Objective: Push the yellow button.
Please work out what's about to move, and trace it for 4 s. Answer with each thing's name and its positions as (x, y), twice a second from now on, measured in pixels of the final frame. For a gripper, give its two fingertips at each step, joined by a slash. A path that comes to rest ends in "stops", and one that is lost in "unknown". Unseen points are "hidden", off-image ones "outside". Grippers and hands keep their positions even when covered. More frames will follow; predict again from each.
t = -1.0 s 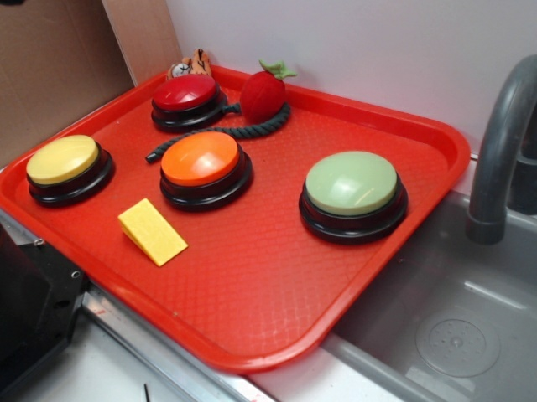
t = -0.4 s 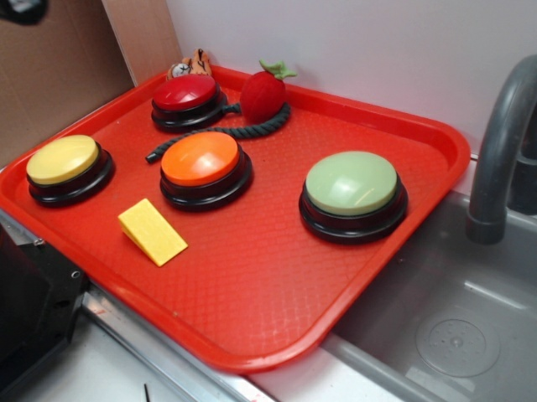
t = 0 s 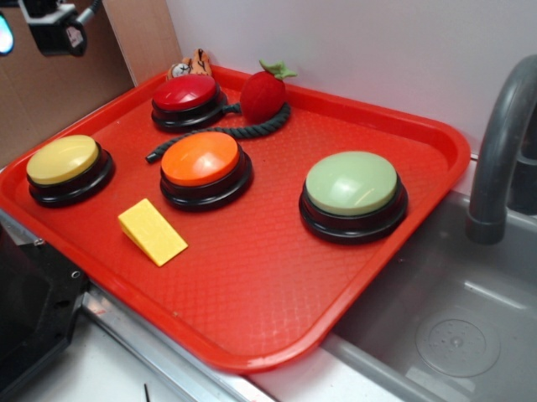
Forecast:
robot's right gripper: (9, 52)/(70, 51) (13, 110)/(78, 98) (38, 146)/(97, 134) (41, 151)/(102, 143) (30, 156)/(93, 149) (17, 143)/(81, 132) (11, 126)/(76, 116) (2, 113)/(67, 106) (3, 92)/(70, 86)

